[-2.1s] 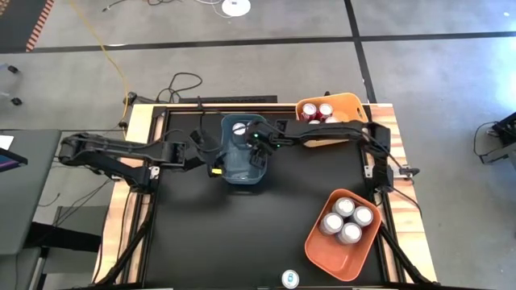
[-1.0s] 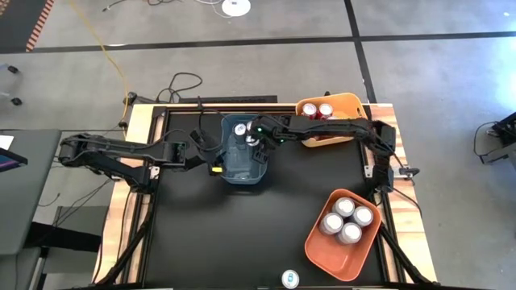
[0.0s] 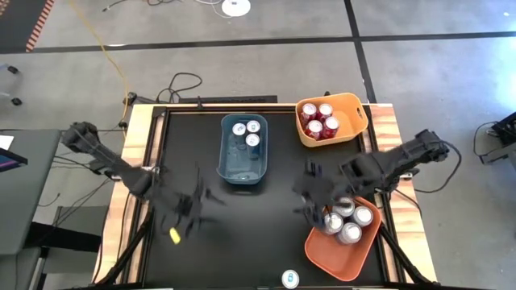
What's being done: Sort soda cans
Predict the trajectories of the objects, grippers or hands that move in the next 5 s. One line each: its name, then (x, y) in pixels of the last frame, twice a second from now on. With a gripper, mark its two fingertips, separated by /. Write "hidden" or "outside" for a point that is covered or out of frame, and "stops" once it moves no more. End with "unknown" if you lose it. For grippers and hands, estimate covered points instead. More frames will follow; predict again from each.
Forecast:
slim blue can: (289, 279) (289, 279) (289, 279) (289, 279) (284, 270) (277, 259) (266, 246) (258, 240) (256, 237) (251, 237) (251, 235)
left gripper: (225, 204)/(219, 222) (247, 229)/(241, 253) (258, 236)/(250, 262) (261, 231)/(252, 254) (261, 233)/(251, 255) (260, 236)/(249, 257) (263, 231)/(253, 253) (264, 228)/(255, 248) (262, 229)/(257, 244) (258, 230)/(255, 243) (259, 223)/(256, 243)
right gripper: (293, 211)/(295, 191) (298, 267)/(302, 248) (295, 288)/(299, 271) (286, 288)/(288, 270) (278, 278)/(281, 262) (272, 266)/(274, 251) (260, 252)/(263, 238) (253, 246)/(255, 233) (250, 244)/(253, 229) (254, 248)/(260, 224) (259, 248)/(266, 224)

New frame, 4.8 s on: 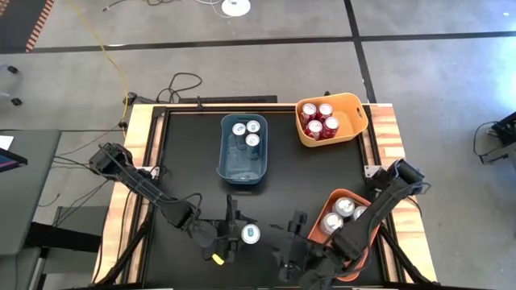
slim blue can: (251, 235) (250, 235) (250, 235) (249, 234) (248, 232) (248, 230) (247, 229) (241, 218) (236, 182) (232, 153) (229, 146)
left gripper: (259, 222)/(256, 243) (259, 223)/(256, 243) (259, 224)/(256, 242) (258, 223)/(255, 243) (253, 219)/(250, 242) (249, 214)/(246, 239) (252, 215)/(249, 237) (248, 210)/(246, 226) (242, 174)/(243, 188) (236, 146)/(238, 160) (232, 140)/(235, 155)
right gripper: (263, 249)/(269, 225) (254, 247)/(261, 224) (246, 245)/(253, 224) (244, 241)/(249, 226) (244, 238)/(248, 223) (244, 236)/(248, 222) (243, 235)/(248, 218) (243, 231)/(250, 210) (249, 237)/(255, 215) (255, 238)/(261, 217) (255, 228)/(261, 208)

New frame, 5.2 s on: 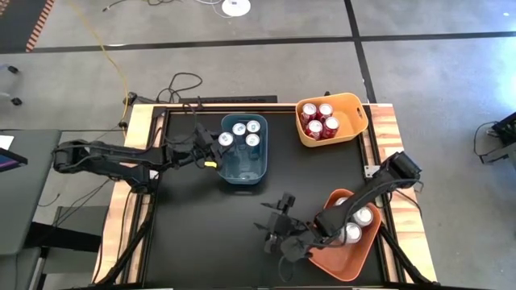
left gripper: (231, 139)/(234, 154) (234, 141)/(237, 155) (234, 139)/(239, 157) (223, 126)/(230, 144) (208, 122)/(217, 138) stops
right gripper: (254, 224)/(260, 203) (268, 208)/(277, 190) (275, 202)/(286, 185) (289, 179)/(295, 163) (292, 150)/(292, 133) (297, 142)/(295, 125) (317, 131)/(314, 116) (331, 129)/(330, 117) (331, 136)/(330, 127) (331, 143)/(331, 138) (329, 148)/(329, 143)

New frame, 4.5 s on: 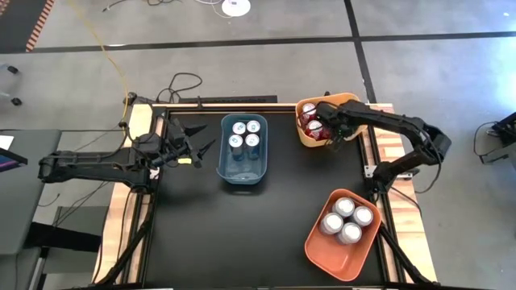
light orange plastic bin: (331, 119) (332, 123) (334, 127) (327, 134) (322, 137) (322, 138) (322, 138) (319, 138) (310, 139) (305, 140) (305, 140)
red soda can: (323, 115) (326, 118) (328, 120) (325, 129) hidden hidden (322, 132) (320, 134) (312, 137) stops
red soda can: (314, 131) (313, 132) (311, 132) (303, 131) (300, 129) (299, 129) (299, 129) (297, 128) (293, 125) stops
red soda can: (330, 128) hidden hidden hidden hidden hidden (310, 142) (307, 141) (297, 140) (293, 139) (293, 139)
left gripper: (207, 125)/(216, 139) (207, 125)/(216, 139) (207, 125)/(216, 139) (207, 125)/(216, 139) (207, 125)/(216, 139) (207, 125)/(216, 139) (207, 125)/(216, 139) (207, 125)/(216, 139) (207, 125)/(216, 139) (207, 134)/(216, 148) (210, 157)/(215, 172)
right gripper: (331, 143)/(331, 138) (329, 148)/(329, 143) (328, 153)/(328, 147) (313, 157)/(316, 152) (304, 155)/(308, 149) (318, 142)/(321, 133) (330, 132)/(333, 123) (330, 133)/(334, 128) (323, 138)/(329, 136) (321, 135)/(327, 132) (320, 133)/(326, 129)

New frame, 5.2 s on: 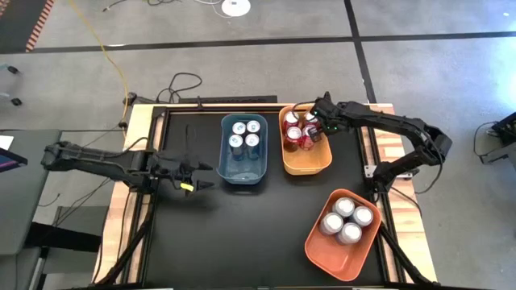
blue plastic bin: (243, 149) (241, 149) (242, 148) (243, 147) (239, 144) (233, 142) (227, 141) (222, 138) (219, 135) stops
light orange plastic bin: (305, 140) (288, 141) (286, 139) (286, 139) (283, 139) (277, 139) (270, 138) (267, 139) stops
slim blue can: (237, 147) (236, 147) (237, 147) (237, 146) (234, 143) (228, 141) (221, 140) (217, 137) (215, 134) stops
slim blue can: (239, 136) (239, 136) (239, 135) (239, 134) (237, 131) (231, 129) (223, 128) (219, 125) (216, 122) stops
slim blue can: (253, 134) (253, 134) (253, 133) (253, 132) (250, 129) (244, 127) (236, 125) (232, 123) (229, 119) stops
slim blue can: (253, 147) (252, 147) (253, 146) (252, 144) (249, 142) (243, 140) (236, 137) (232, 135) (229, 130) stops
red soda can: (310, 122) (298, 125) (293, 123) (293, 123) (291, 124) (285, 123) (278, 122) (275, 123) (272, 123) stops
red soda can: (308, 137) (295, 139) (292, 138) (291, 137) (289, 137) (283, 137) (276, 136) (273, 137) (270, 137) stops
red soda can: (290, 124) (280, 122) (274, 122) (274, 122) (272, 122) (266, 122) (259, 121) (256, 123) (253, 123) stops
red soda can: (293, 139) (278, 138) (275, 138) (275, 138) (272, 138) (266, 137) (259, 137) (256, 138) stops
left gripper: (213, 168)/(214, 184) (216, 169)/(219, 185) (219, 168)/(224, 182) (221, 167)/(227, 179) (218, 167)/(223, 175) (216, 168)/(219, 172) (211, 169)/(214, 172) (207, 166)/(210, 169) (203, 165)/(208, 171) (199, 169)/(208, 181) (202, 168)/(211, 182)
right gripper: (319, 134)/(326, 130) (306, 139)/(311, 137) (304, 138)/(309, 135) (304, 138)/(309, 136) (300, 140)/(305, 138) (295, 142)/(300, 140) (288, 144)/(293, 141) (286, 144)/(291, 142) (284, 144)/(290, 141) (290, 147)/(295, 140) (292, 170)/(297, 158)

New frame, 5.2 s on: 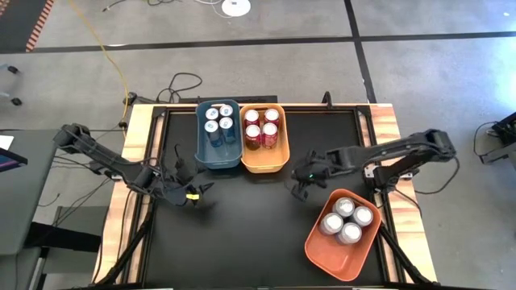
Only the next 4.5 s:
terracotta red plastic bin: (343, 235) (343, 235) (343, 235) (343, 235) (343, 235) (343, 235) (343, 235) (343, 235) (331, 219) (320, 205)
silver soda can: (343, 209) (343, 209) (343, 209) hidden hidden (343, 209) (343, 209) (343, 209) (331, 194) (321, 182)
silver soda can: (360, 217) (360, 217) (360, 217) (360, 217) (360, 217) (360, 217) (360, 217) (360, 217) (348, 203) (338, 190)
silver soda can: (331, 224) (331, 224) (331, 224) (331, 224) (331, 224) (331, 224) (331, 224) (331, 224) (319, 210) (310, 197)
silver soda can: (348, 234) (348, 234) (348, 234) (348, 234) (348, 234) (348, 234) (348, 234) (348, 234) (337, 218) (327, 205)
right gripper: (285, 185)/(292, 172) (279, 174)/(283, 164) (289, 181)/(293, 168) (312, 193)/(312, 179) (331, 202)/(328, 186) (339, 197)/(335, 186) (339, 196)/(338, 188) (339, 196)/(337, 189) (331, 182)/(330, 176) (324, 171)/(323, 164)

